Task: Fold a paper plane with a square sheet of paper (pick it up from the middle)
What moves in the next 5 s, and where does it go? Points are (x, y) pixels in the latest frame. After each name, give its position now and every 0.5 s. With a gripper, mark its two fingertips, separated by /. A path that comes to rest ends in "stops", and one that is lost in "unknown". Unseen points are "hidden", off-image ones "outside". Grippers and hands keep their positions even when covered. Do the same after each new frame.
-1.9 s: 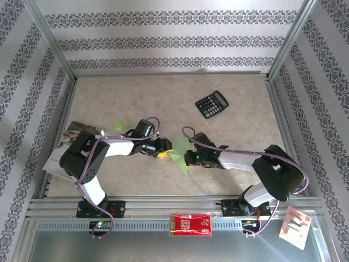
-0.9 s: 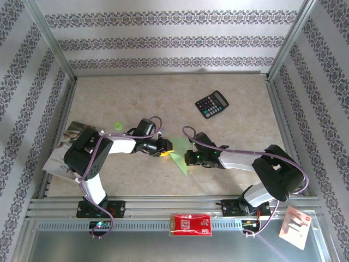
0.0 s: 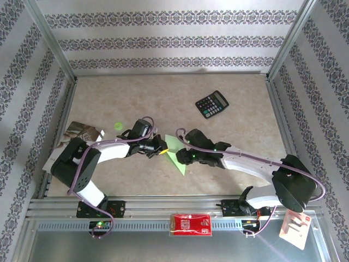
light green folded paper: (177, 152) (172, 152) (170, 152) (170, 152) (170, 152) (170, 153) (170, 153) (170, 154) stops
robot's left gripper: (168, 149)/(168, 149) (164, 149)/(164, 149) (164, 149)/(164, 149) (164, 149)/(164, 149) (165, 150)/(165, 150) (165, 150)/(165, 150) (165, 151)/(165, 151) (157, 151)/(162, 147) (157, 154)/(159, 152) (164, 157)/(164, 157) (164, 158)/(164, 158)
robot's right gripper: (179, 156)/(183, 154) (170, 165)/(178, 161) (170, 164)/(175, 161) (171, 163)/(176, 161) (172, 163)/(175, 162) (172, 163)/(175, 162) (174, 162)/(175, 162) stops

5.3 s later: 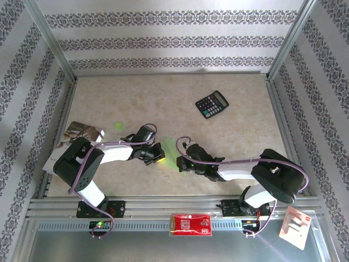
robot's left gripper: (164, 158)/(164, 158) (164, 158)/(164, 158) (164, 157)/(164, 157) (164, 157)/(164, 157) (164, 157)/(164, 157) (163, 156)/(163, 156) (163, 156)/(163, 156) (162, 151)/(166, 150) (174, 150)/(175, 150) stops

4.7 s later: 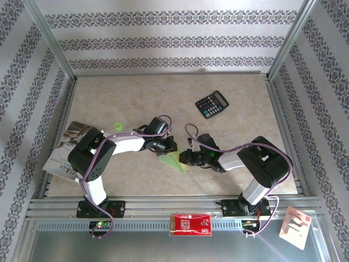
robot's left gripper: (176, 151)/(177, 151) (175, 151)/(175, 151) (174, 149)/(175, 149) (172, 148)/(173, 148) (171, 149)/(172, 148) (171, 149)/(172, 149) (171, 149)/(172, 149) (171, 149)/(172, 149) (170, 149)/(172, 148) (168, 148)/(171, 147) (168, 145)/(172, 143)

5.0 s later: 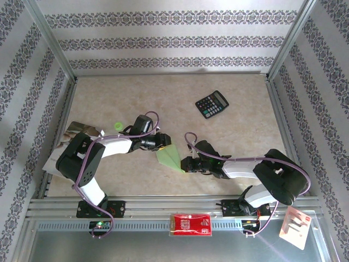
robot's left gripper: (168, 145)/(172, 143) (170, 144)/(174, 142) (171, 140)/(175, 138) (173, 141)/(177, 139) (170, 145)/(174, 144) stops

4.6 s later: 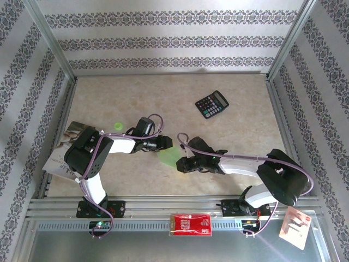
robot's right gripper: (177, 167)/(179, 167) (178, 166)/(179, 166) (179, 167)/(181, 167) (180, 167)/(181, 167) (183, 168)/(184, 168) (181, 167)/(181, 167) (181, 168)/(182, 168) (183, 168)/(183, 168) (184, 169)/(184, 169) (187, 170)/(187, 170) (182, 163)/(182, 163)

